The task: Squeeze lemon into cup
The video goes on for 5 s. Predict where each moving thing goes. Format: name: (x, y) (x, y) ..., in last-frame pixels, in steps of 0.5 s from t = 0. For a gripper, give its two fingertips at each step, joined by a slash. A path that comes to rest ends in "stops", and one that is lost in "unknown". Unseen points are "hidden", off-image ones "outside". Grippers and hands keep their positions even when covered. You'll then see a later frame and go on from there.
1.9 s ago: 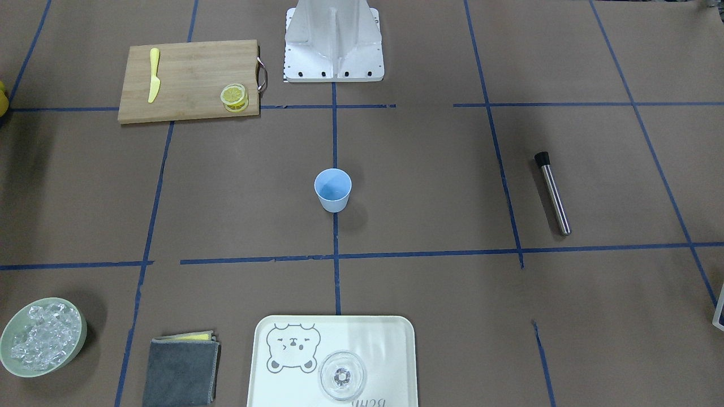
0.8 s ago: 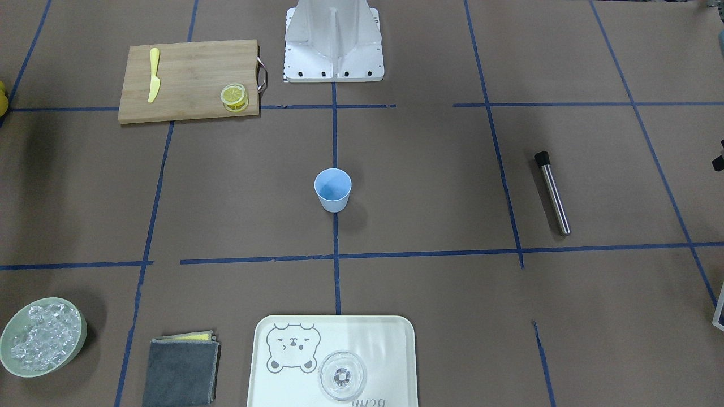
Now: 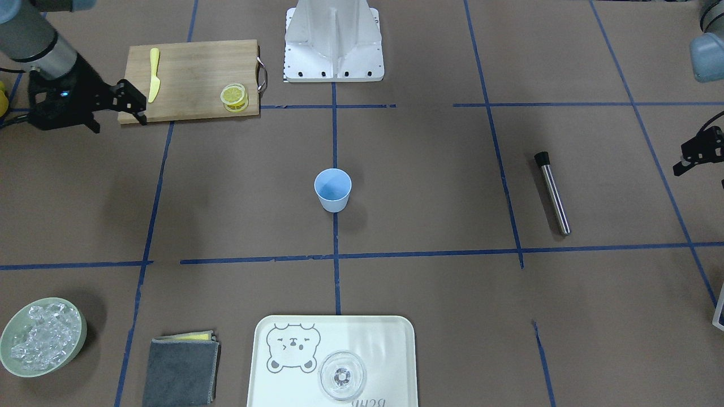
robot's right gripper: (139, 124)/(96, 131) (218, 102)/(180, 106) (245, 87)/(210, 90) (246, 90)/(212, 93) (248, 92)/(213, 94) (248, 94)/(216, 96) (245, 96)/(221, 98) (243, 96)/(221, 98) (241, 94)/(225, 95) stops

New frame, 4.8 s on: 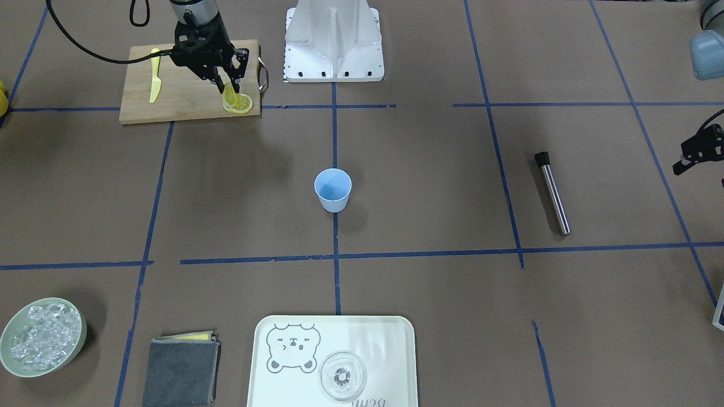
lemon slice: (230, 94) (244, 96) (261, 100) (297, 137) (321, 167) (327, 181) (326, 177) (325, 175) (330, 183) (334, 190) (334, 190)
robot's left gripper: (722, 186)/(676, 172) (722, 186)/(677, 172) (722, 186)/(677, 172) (722, 186)/(677, 172) (717, 185)/(673, 170) (716, 184)/(672, 170) (716, 184)/(672, 169) (715, 183)/(671, 168) (714, 181)/(670, 167) (646, 191)/(606, 185) (594, 207)/(559, 206)
robot's right gripper: (236, 92)/(222, 92) (249, 91)/(237, 92) (274, 101)/(263, 101) (303, 135)/(291, 135) (331, 169)/(319, 169) (333, 178)/(320, 177) (332, 176)/(315, 176) (340, 173)/(310, 172) (341, 169)/(306, 168) (274, 159)/(230, 158) (215, 161)/(170, 161)

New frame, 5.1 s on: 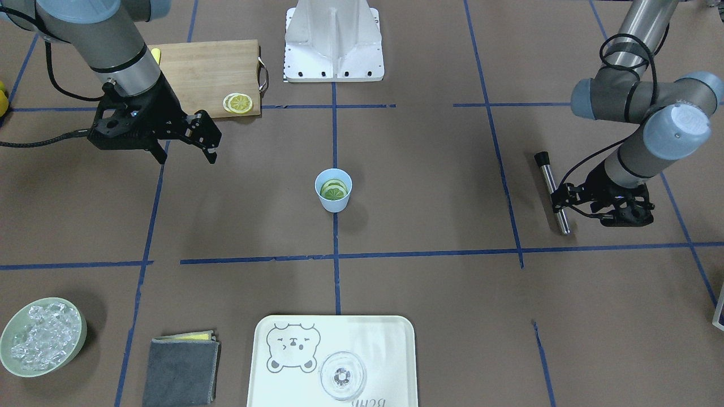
steel muddler with black tip: (553, 193) (550, 190) (548, 187) (509, 178) (436, 165) (365, 152) (360, 159) (354, 167) (347, 174) (341, 179) (339, 179)
robot's left gripper: (591, 210)/(556, 209) (571, 215)/(545, 214) (557, 213)/(546, 212) (529, 199)/(517, 197) (441, 183)/(428, 180) (370, 166)/(356, 159) (365, 168)/(349, 162) (362, 173)/(347, 169) (352, 175)/(337, 172) (348, 185)/(334, 182) (348, 188)/(334, 185)
robot's right gripper: (213, 161)/(167, 161) (212, 160)/(166, 160) (212, 159)/(166, 160) (205, 157)/(159, 158) (186, 160)/(140, 158) (156, 165)/(108, 164) (134, 168)/(84, 168) stops

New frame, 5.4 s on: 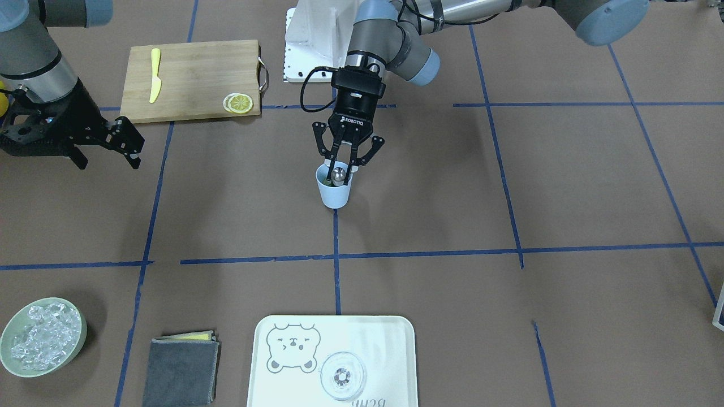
steel muddler with black tip: (337, 180) (362, 168) (386, 156) (442, 163) (505, 174) (567, 184) (567, 177) (567, 184) stops
robot's left gripper: (344, 184)/(330, 181) (335, 156)/(320, 151) (380, 148)/(364, 143) (466, 196)/(451, 192) (553, 213)/(540, 209) (572, 193)/(560, 192) (576, 200)/(564, 200) (577, 207)/(566, 207) (593, 205)/(560, 205) (693, 199)/(650, 191) outside
robot's right gripper: (136, 166)/(87, 166) (137, 165)/(88, 166) (137, 165)/(88, 166) (137, 165)/(88, 166) (137, 166)/(88, 166) (136, 168)/(87, 167) (136, 167)/(88, 167) (137, 167)/(88, 167) (132, 167)/(83, 167) (66, 174)/(14, 176) outside

